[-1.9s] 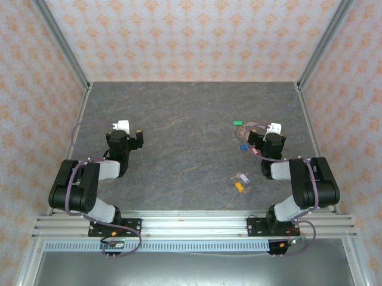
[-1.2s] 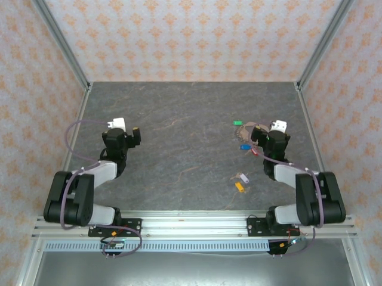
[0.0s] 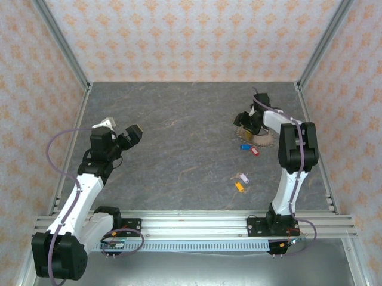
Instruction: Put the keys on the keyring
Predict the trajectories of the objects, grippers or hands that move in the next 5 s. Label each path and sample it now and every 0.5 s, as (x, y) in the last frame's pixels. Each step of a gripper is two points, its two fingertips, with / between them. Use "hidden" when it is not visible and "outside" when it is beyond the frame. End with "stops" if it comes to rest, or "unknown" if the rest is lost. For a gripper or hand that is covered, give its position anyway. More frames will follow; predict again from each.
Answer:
large metal keyring plate: (255, 135) (225, 137) (197, 158) (190, 162) (190, 162) (191, 162) (192, 161) (192, 159) (188, 160) (184, 158) (183, 159)
key with blue tag: (245, 147) (234, 150) (215, 160) (211, 162) (211, 162) (212, 162) (214, 162) (214, 162) (208, 162) (206, 161) (205, 160)
key with red tag: (254, 151) (239, 145) hidden hidden (209, 157) (209, 157) hidden hidden hidden (203, 154) (202, 154)
robot's left gripper: (121, 138)/(137, 129) (120, 143)/(137, 134) (123, 144)/(137, 137) (155, 150)/(163, 148) (178, 156)/(181, 155) (179, 158)/(181, 158) (181, 157)/(181, 157) (181, 156)/(182, 156) (183, 157)/(183, 157) (184, 154)/(184, 154) (167, 148)/(172, 147)
robot's right gripper: (236, 124)/(246, 129) (203, 138)/(212, 138) (176, 170)/(184, 167) (203, 153)/(210, 154) (204, 152)/(210, 154) (205, 153)/(211, 155) (201, 153)/(206, 155) (202, 151)/(205, 152) (199, 153)/(201, 155) (200, 153)/(201, 153) (195, 140)/(201, 142)

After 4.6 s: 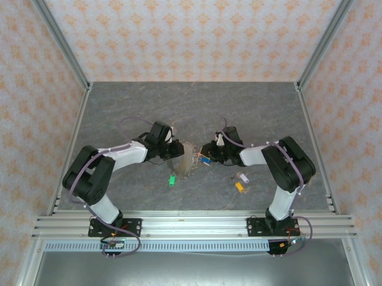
large metal keyring plate: (183, 158) (183, 159) (181, 160) (180, 160) (178, 161) (178, 162) (181, 161) (181, 159) (183, 156) (180, 146) (179, 137)
key with green tag: (172, 181) (172, 181) (171, 181) (170, 181) (169, 182) (168, 182) (168, 182) (169, 182) (170, 179) (169, 170) (162, 161)
key with red tag: (203, 154) (202, 154) (200, 155) (199, 155) (197, 158) (197, 158) (200, 158) (200, 157) (201, 156) (202, 155) (193, 145)
robot's left gripper: (182, 152)/(183, 151) (168, 150)/(172, 149) (172, 157)/(174, 156) (174, 156)/(175, 156) (178, 155)/(179, 155) (178, 155)/(179, 155) (162, 146)/(173, 142) (165, 156)/(175, 152) (175, 156)/(176, 155) (175, 145)/(175, 145) (172, 132)/(172, 132)
robot's right gripper: (201, 152)/(202, 153) (194, 143)/(201, 145) (189, 148)/(193, 149) (189, 148)/(191, 149) (185, 150)/(188, 151) (188, 151)/(189, 151) (194, 151)/(194, 151) (193, 147)/(193, 147) (195, 146)/(196, 146) (198, 139)/(202, 141) (218, 138)/(223, 135)

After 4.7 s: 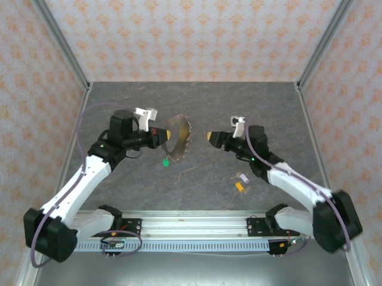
large metal keyring plate: (176, 138) (181, 136) (181, 135) (186, 142) (184, 141) (179, 137) (173, 134) (177, 132) (186, 134) (185, 139) (185, 140)
key with green tag: (165, 162) (159, 160) hidden (169, 165) (163, 162) (158, 156) (154, 149) (151, 145) hidden (164, 162) (165, 163)
robot's left gripper: (170, 134)/(170, 134) (175, 130)/(175, 131) (178, 131)/(178, 131) (183, 137)/(183, 137) (179, 136)/(179, 136) (183, 138)/(183, 138) (179, 135)/(179, 135) (176, 125)/(176, 125) (182, 130)/(182, 130) (179, 133)/(179, 133) (180, 135)/(180, 135)
robot's right gripper: (208, 134)/(216, 134) (208, 148)/(210, 146) (196, 158)/(198, 155) (188, 156)/(193, 149) (188, 168)/(190, 164) (190, 154)/(195, 146) (195, 164)/(198, 158) (210, 156)/(214, 151) (206, 160)/(209, 155) (192, 158)/(195, 151) (191, 151)/(196, 143)

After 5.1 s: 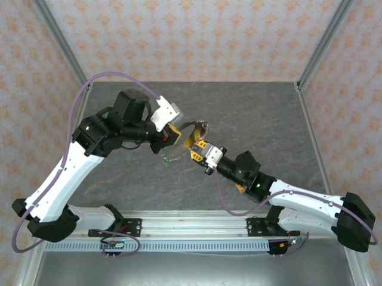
large metal keyring plate: (185, 141) (185, 142) (185, 140) (185, 139) (184, 140) (184, 139) (183, 139) (183, 135) (181, 133) (179, 134) (180, 137)
key with green tag: (166, 164) (161, 164) (165, 163) (167, 163) (166, 163) (165, 159) (164, 160) (167, 159) (163, 157) (160, 157) (160, 158)
key with red tag: hidden hidden hidden (197, 151) (194, 153) hidden hidden hidden hidden (192, 147) (190, 147)
robot's left gripper: (180, 135)/(180, 135) (180, 135)/(180, 136) (180, 133)/(180, 133) (179, 133)/(179, 133) (179, 133)/(179, 133) (179, 132)/(179, 132) (177, 133)/(177, 133) (176, 126)/(176, 126) (174, 123)/(174, 123) (174, 131)/(174, 131) (174, 133)/(174, 133)
robot's right gripper: (192, 150)/(196, 144) (193, 150)/(193, 150) (198, 154)/(203, 147) (196, 156)/(199, 149) (189, 154)/(192, 148) (189, 151)/(191, 145) (189, 148)/(189, 148) (193, 146)/(193, 146) (193, 158)/(197, 150) (193, 155)/(194, 151) (187, 154)/(189, 150)

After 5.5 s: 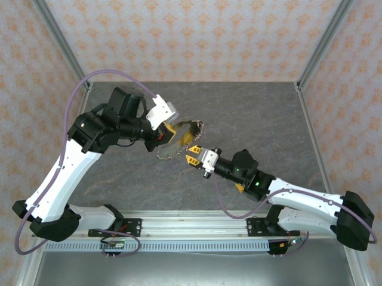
large metal keyring plate: (180, 139) (180, 140) (179, 141) (179, 141) (179, 141) (179, 141) (178, 140) (178, 139) (177, 138) (177, 139) (180, 149)
key with green tag: (160, 160) (159, 160) (158, 160) (158, 161) (158, 161) (158, 161) (158, 160) (158, 160) (159, 160) (163, 164) (171, 174)
robot's left gripper: (175, 133)/(175, 133) (174, 134)/(174, 134) (174, 135)/(174, 135) (174, 135)/(174, 135) (174, 135)/(174, 135) (174, 135)/(174, 135) (173, 134)/(173, 134) (173, 133)/(174, 133) (173, 132)/(173, 132) (171, 131)/(172, 132) (167, 144)/(173, 145)
robot's right gripper: (187, 155)/(189, 150) (190, 155)/(191, 152) (186, 153)/(188, 149) (186, 153)/(188, 149) (186, 152)/(188, 148) (184, 150)/(186, 147) (185, 147)/(186, 145) (184, 146)/(186, 144) (186, 143)/(186, 143) (190, 146)/(190, 146) (193, 152)/(193, 152)

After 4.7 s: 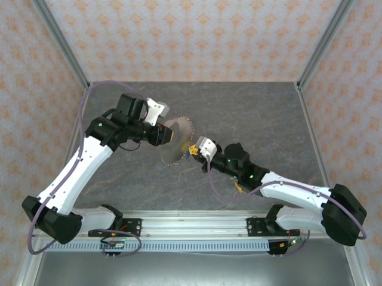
large metal keyring plate: (177, 141) (182, 154) (188, 167) (188, 169) (188, 169) (183, 182) (181, 186) (185, 177) (186, 172) (188, 167) (187, 168)
key with green tag: (165, 166) (175, 180) (185, 195) (189, 196) (192, 194) (192, 198) (181, 205) (183, 200) (176, 193) (170, 187) (170, 189)
key with blue tag: (187, 154) hidden hidden hidden hidden hidden (196, 186) (194, 161) hidden hidden (199, 170)
robot's left gripper: (169, 133)/(173, 135) (166, 147)/(173, 148) (167, 158)/(175, 158) (168, 141)/(175, 143) (180, 151)/(183, 155) (178, 165)/(179, 165) (185, 167)/(185, 167) (182, 150)/(184, 151) (178, 145)/(181, 149) (184, 157)/(187, 163) (184, 158)/(186, 164)
robot's right gripper: (191, 148)/(191, 148) (192, 158)/(192, 158) (197, 166)/(197, 166) (198, 163)/(198, 163) (197, 161)/(197, 161) (194, 173)/(194, 173) (197, 184)/(197, 184) (191, 171)/(191, 171) (193, 159)/(193, 159) stops

